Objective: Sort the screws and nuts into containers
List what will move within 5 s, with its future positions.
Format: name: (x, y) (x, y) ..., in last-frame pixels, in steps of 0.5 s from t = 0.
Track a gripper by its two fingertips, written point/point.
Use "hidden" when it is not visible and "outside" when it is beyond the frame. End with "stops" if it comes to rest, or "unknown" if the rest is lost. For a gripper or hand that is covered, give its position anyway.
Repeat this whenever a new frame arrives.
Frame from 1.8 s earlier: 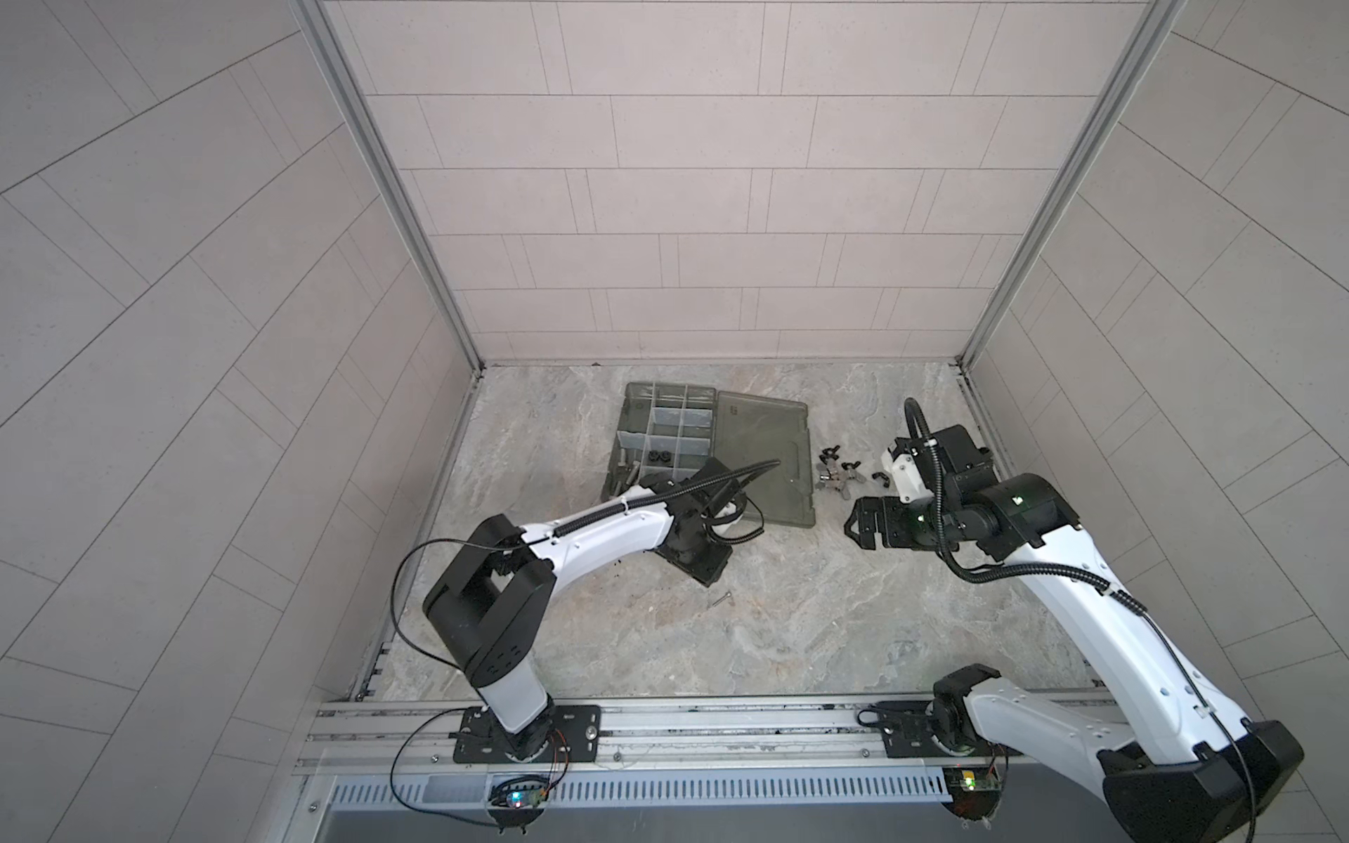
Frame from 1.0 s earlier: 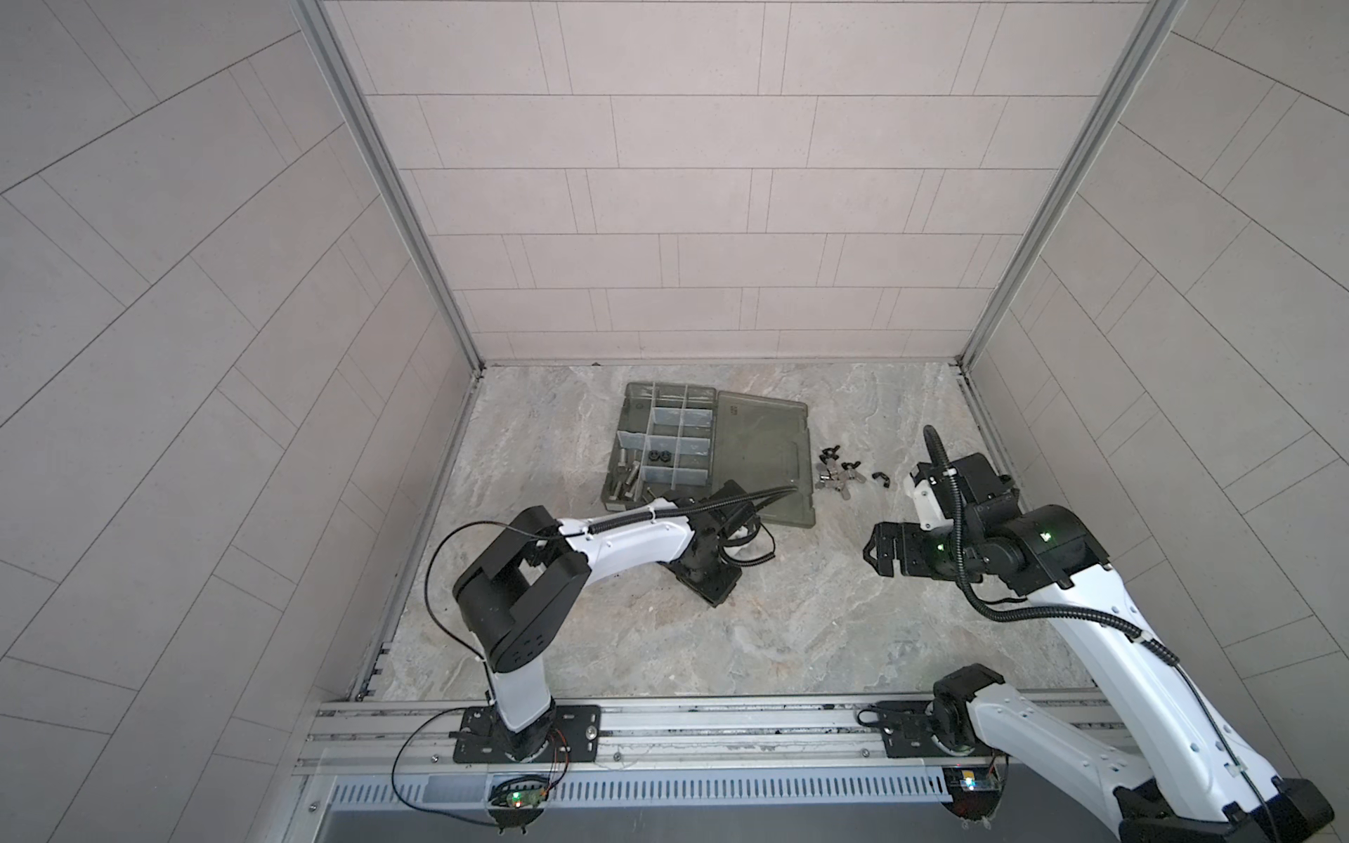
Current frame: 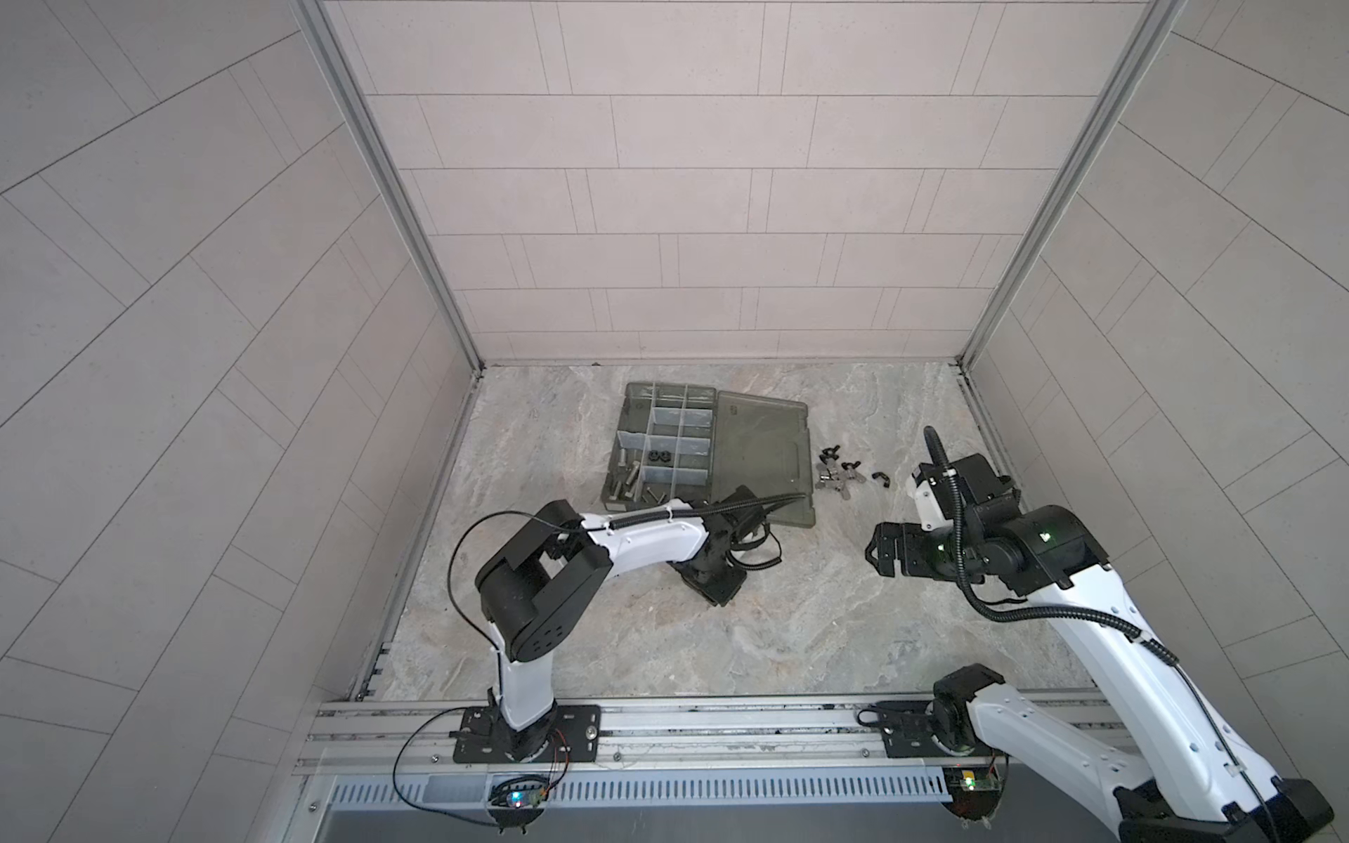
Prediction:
left gripper: (715, 605)/(727, 601) (710, 587)/(724, 586) (701, 562)/(716, 563) (660, 501)/(675, 502) (650, 487)/(664, 488) (653, 488)/(667, 489) (664, 464)/(675, 454) (688, 446)/(699, 433) (710, 416)/(721, 403) (659, 419)/(665, 404) (604, 428)/(604, 412)
right gripper: (873, 567)/(866, 550) (874, 567)/(867, 550) (874, 564)/(868, 548) (868, 545)/(861, 529) (863, 537)/(858, 521) (860, 526)/(856, 511) (862, 504)/(859, 489) (860, 467)/(853, 456) (875, 458)/(867, 447) (885, 469)/(873, 458) (887, 481)/(872, 470)

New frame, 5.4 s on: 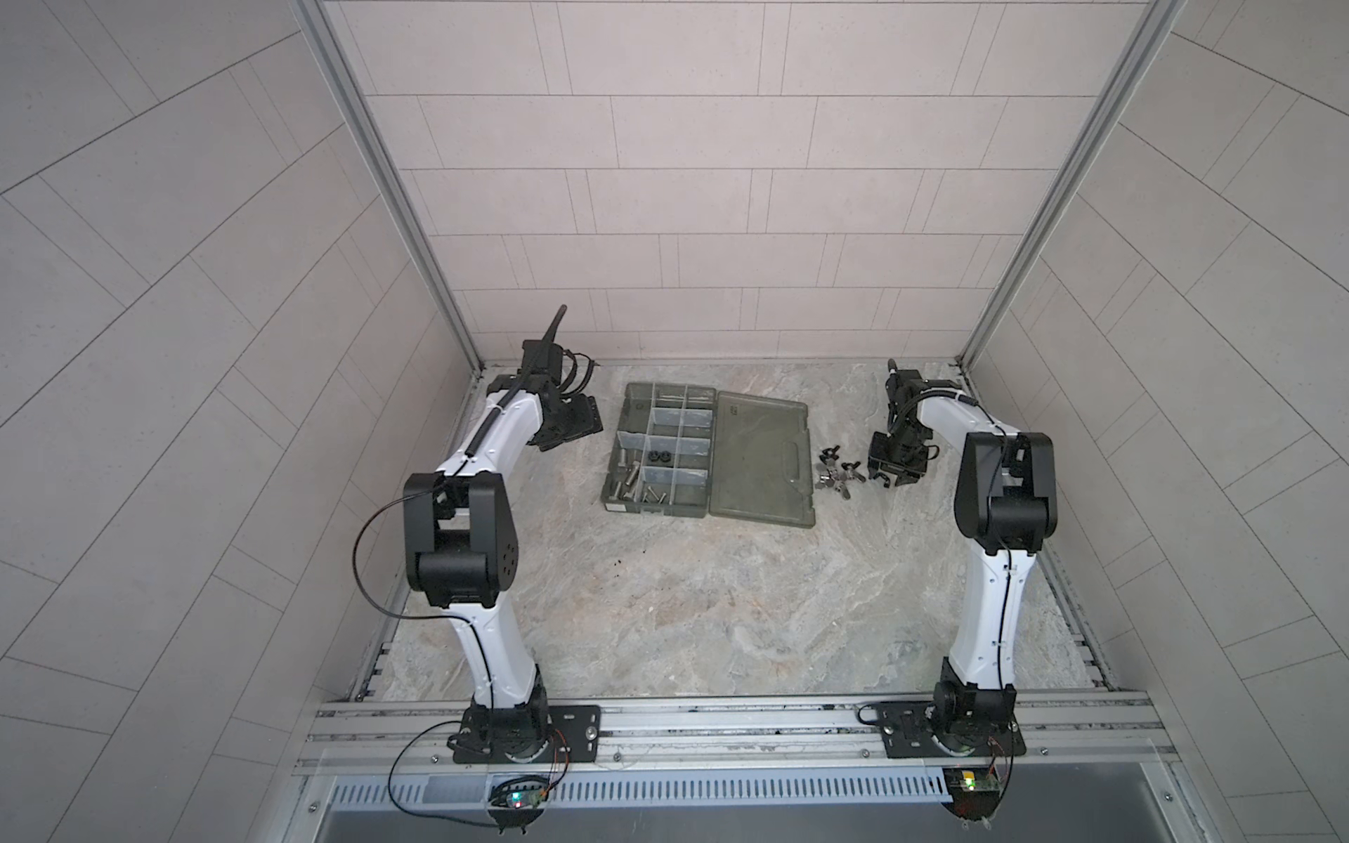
left gripper: (597, 432)/(597, 417) (605, 438)/(605, 424) (625, 451)/(625, 435) (645, 463)/(645, 446) (646, 462)/(646, 445) (651, 445)/(651, 428) (646, 453)/(646, 435) (641, 462)/(641, 442) (631, 473)/(631, 451) stops
right gripper: (887, 483)/(871, 472) (892, 483)/(875, 474) (892, 484)/(877, 477) (892, 485)/(879, 478) (892, 488)/(880, 481) (894, 491)/(883, 485) (848, 470)/(838, 464) (802, 449)/(794, 443) (754, 447)/(747, 439) (741, 443)/(733, 436) (753, 430)/(743, 424)

